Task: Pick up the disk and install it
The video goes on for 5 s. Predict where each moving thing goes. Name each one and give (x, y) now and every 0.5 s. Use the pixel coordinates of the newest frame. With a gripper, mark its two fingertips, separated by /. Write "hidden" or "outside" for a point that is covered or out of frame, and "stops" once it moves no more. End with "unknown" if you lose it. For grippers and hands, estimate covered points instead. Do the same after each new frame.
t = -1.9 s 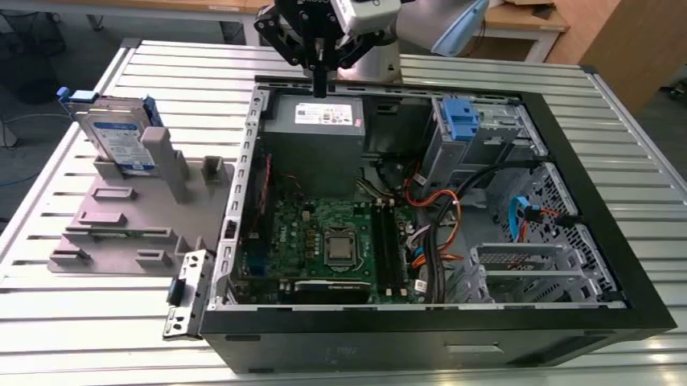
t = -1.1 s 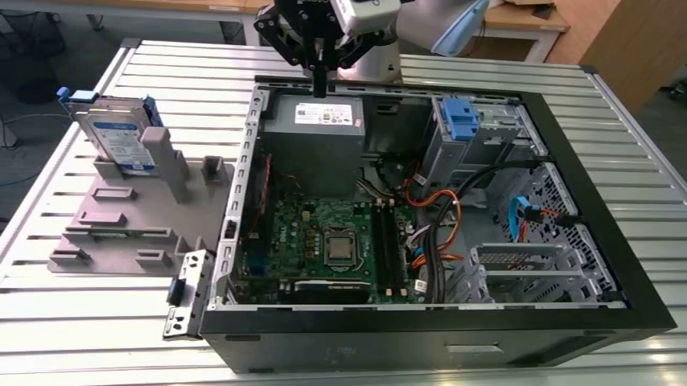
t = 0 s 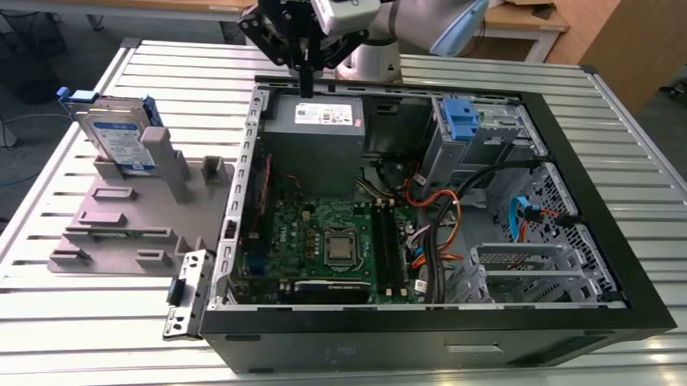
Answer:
gripper: (312, 95)/(311, 95) (303, 95)/(303, 95) (296, 95)/(295, 95) (287, 95)/(286, 95) (278, 96)/(278, 96) (270, 96)/(269, 96) (263, 97)/(263, 97) (257, 97)/(257, 97) (252, 97)/(252, 97) stops

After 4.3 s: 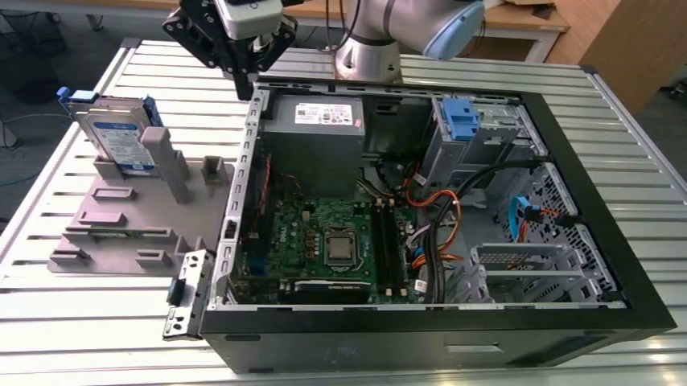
gripper: (252, 97)/(251, 97) (251, 97)/(251, 97) (247, 97)/(246, 97) (237, 98)/(237, 98) (232, 98)/(232, 98) (227, 98)/(226, 98) (219, 98)/(219, 98) (213, 99)/(212, 99) (205, 101)/(205, 101) (196, 102)/(195, 102) (185, 104)/(185, 104)

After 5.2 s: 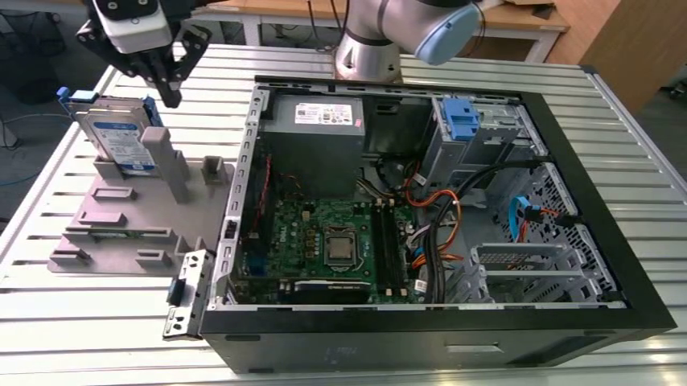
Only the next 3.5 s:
gripper: (180, 105)/(180, 105) (169, 107)/(169, 107) (160, 108)/(160, 108) (151, 107)/(150, 107) (144, 106)/(144, 106) (144, 104)/(143, 104) (145, 99)/(145, 99) (142, 95)/(141, 95)

